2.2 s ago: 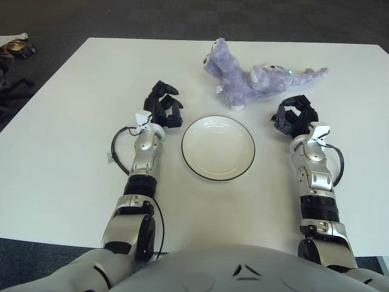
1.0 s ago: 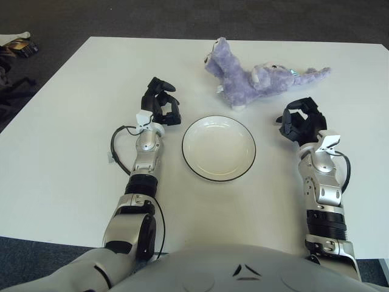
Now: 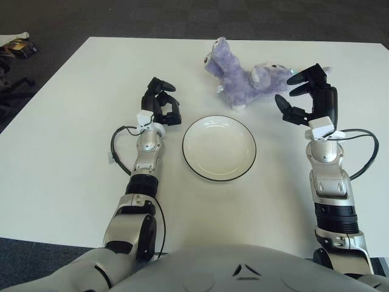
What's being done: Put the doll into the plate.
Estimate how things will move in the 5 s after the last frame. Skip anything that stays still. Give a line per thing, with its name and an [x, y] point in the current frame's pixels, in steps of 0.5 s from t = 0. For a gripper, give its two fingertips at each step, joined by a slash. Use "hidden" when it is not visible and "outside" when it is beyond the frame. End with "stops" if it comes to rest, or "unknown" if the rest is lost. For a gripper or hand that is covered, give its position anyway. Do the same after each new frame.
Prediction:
right gripper: [277, 95]/[287, 83] [263, 112]/[274, 74] [259, 108]/[269, 65] [256, 105]/[264, 56] [253, 102]/[258, 49] [249, 99]/[251, 49] [249, 97]/[250, 50] [247, 97]/[249, 54] [244, 101]/[242, 62] [244, 105]/[243, 67] [245, 104]/[243, 67]

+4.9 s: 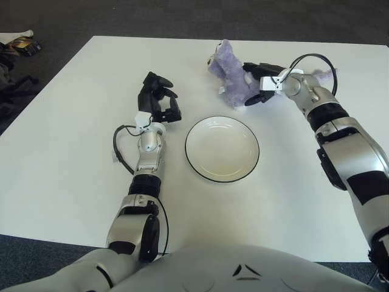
purple plush rabbit doll: [256, 80] [258, 80] [260, 79] [262, 78] [264, 79] [265, 80] [268, 81] [269, 82] [269, 82] [270, 80] [272, 80]
right gripper: [245, 104]/[243, 67] [245, 103]/[244, 66] [245, 102]/[246, 66] [246, 102]/[247, 65] [248, 101]/[248, 65] [249, 99]/[249, 65] [249, 98]/[251, 66] [249, 96]/[252, 66] [250, 95]/[255, 66] [250, 94]/[257, 65] [253, 93]/[260, 64]

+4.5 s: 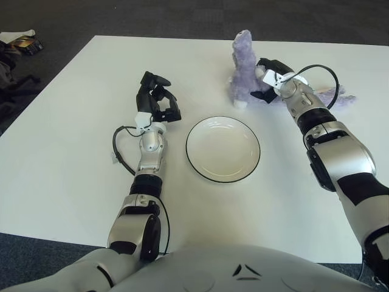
purple plush rabbit doll: [270, 80] [272, 80] [273, 79] [271, 76] [261, 73] [248, 72] [237, 76] [227, 80] [221, 88] [218, 94] [219, 101]
right gripper: [250, 94]/[257, 65] [253, 93]/[260, 64] [255, 93]/[262, 63] [254, 91]/[262, 60] [249, 92]/[253, 56] [244, 96]/[244, 54] [237, 103]/[237, 58] [230, 110]/[230, 62] [225, 120]/[224, 69] [224, 125]/[222, 75] [227, 130]/[219, 80]

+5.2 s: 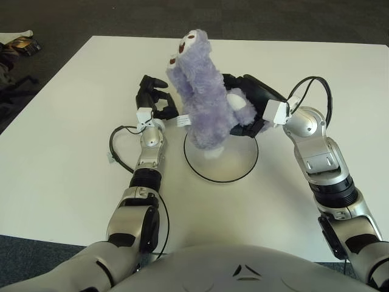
purple plush rabbit doll: [219, 105] [218, 106] [213, 106] [204, 124] [202, 128] stops
right gripper: [229, 132]/[218, 82] [228, 134]/[215, 82] [227, 134]/[210, 78] [229, 133]/[205, 90] [231, 135]/[204, 94] [241, 132]/[212, 91] [250, 125]/[222, 83] [253, 109]/[234, 66] [255, 92]/[246, 48] [269, 84]/[262, 49] [280, 79]/[276, 48]

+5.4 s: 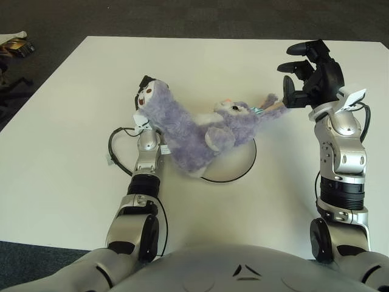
right gripper: [286, 75]/[287, 52] [294, 71]/[295, 60] [296, 75]/[299, 69] [296, 81]/[300, 78] [295, 87]/[298, 87] [297, 92]/[300, 91] [293, 98]/[296, 95] [289, 103]/[291, 99] [294, 104]/[295, 100] [304, 103]/[303, 99] [300, 106]/[298, 102]

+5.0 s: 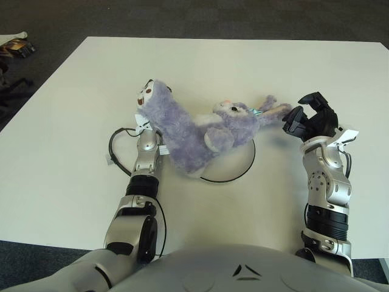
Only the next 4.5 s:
left gripper: [171, 99]/[171, 92] [171, 99]/[171, 92] [171, 99]/[171, 92] [172, 100]/[173, 92] [174, 100]/[175, 92] [175, 100]/[177, 92] [176, 101]/[178, 93] stops
right gripper: [300, 106]/[298, 102] [294, 111]/[292, 107] [279, 121]/[277, 117] [276, 115]/[275, 110] [273, 108]/[272, 103] [272, 103]/[271, 99] [273, 99]/[272, 96] [273, 96]/[272, 94] [274, 96]/[273, 94] [277, 97]/[276, 95]

